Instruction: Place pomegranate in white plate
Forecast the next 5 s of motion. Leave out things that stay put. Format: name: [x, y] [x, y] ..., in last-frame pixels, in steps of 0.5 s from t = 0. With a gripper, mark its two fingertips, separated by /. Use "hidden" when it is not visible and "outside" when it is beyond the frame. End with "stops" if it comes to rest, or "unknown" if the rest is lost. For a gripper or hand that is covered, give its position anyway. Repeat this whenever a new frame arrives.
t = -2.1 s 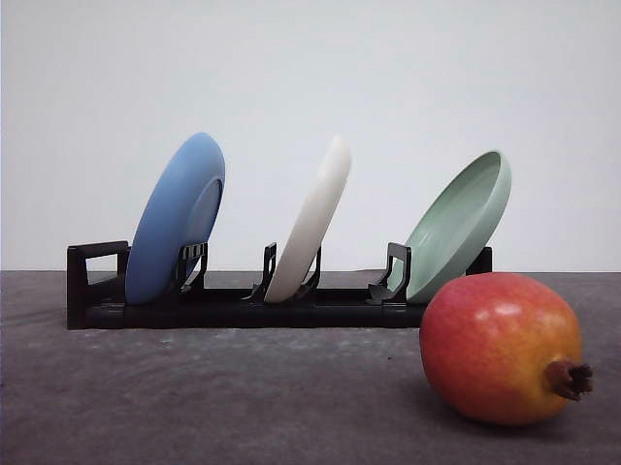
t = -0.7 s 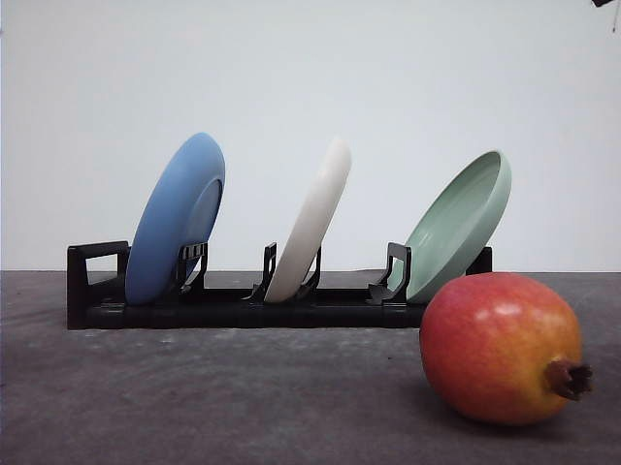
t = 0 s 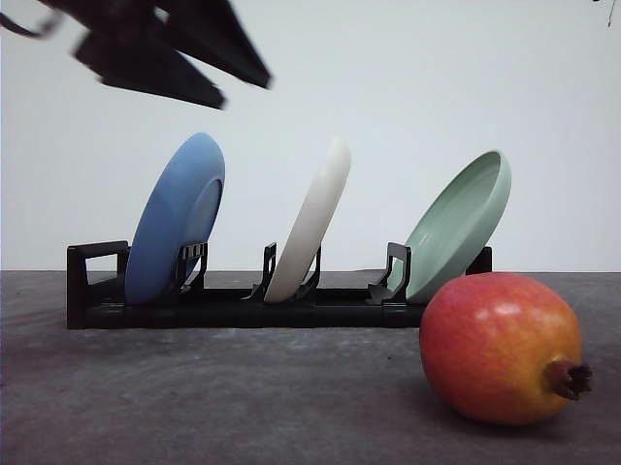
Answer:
white plate: [309, 221] [309, 221] [309, 221] [309, 219] [309, 193] [296, 108] [221, 56] [183, 143] [164, 247] [180, 333] [178, 377]
robot's left gripper: [231, 91]/[258, 75] [315, 153]/[348, 151] [332, 201]/[358, 204] [353, 202]/[354, 202] [348, 181]/[348, 181] [332, 60]/[332, 60] outside [138, 25]/[138, 25] [170, 225]/[170, 225] [180, 373]/[179, 379] [183, 362]/[158, 435]

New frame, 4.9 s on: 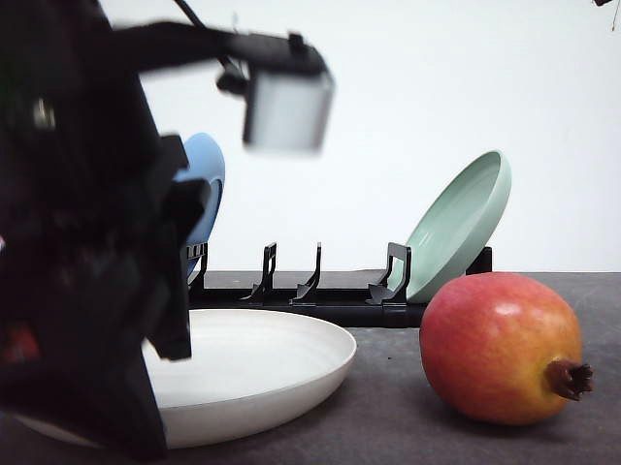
red pomegranate: [502, 348] [502, 348] [502, 348] [502, 348] [502, 348] [502, 348] [503, 349] [462, 326] [329, 297] [220, 320] [216, 330]
robot's left gripper: [184, 377]/[157, 454] [149, 183]/[168, 175] [8, 141]/[45, 125] outside outside outside outside outside outside outside outside
robot's right gripper: outside outside outside outside [546, 176]/outside [450, 318]/[571, 337] [444, 364]/[536, 377] [439, 337]/[516, 351] [244, 277]/[314, 289] [152, 350]/[226, 351] [135, 342]/[235, 344]

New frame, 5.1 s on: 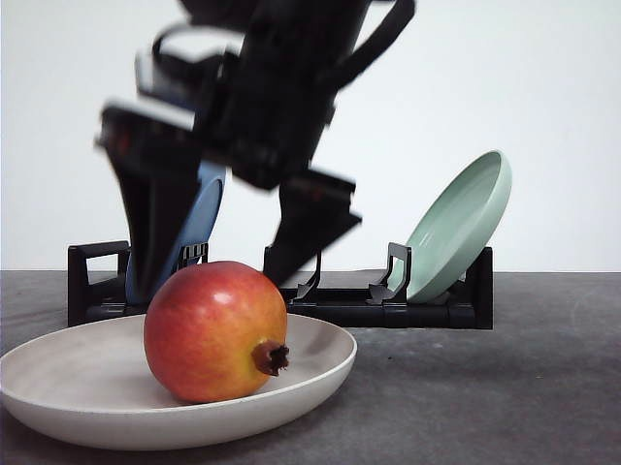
robot's right gripper: [136, 308]/[233, 314] [271, 152]/[344, 193] [498, 157]/[560, 189] [568, 176]/[581, 182] [573, 177]/[574, 178] [566, 168]/[567, 168] [565, 167]/[566, 167] [561, 162]/[562, 162] [556, 155]/[557, 156] outside outside

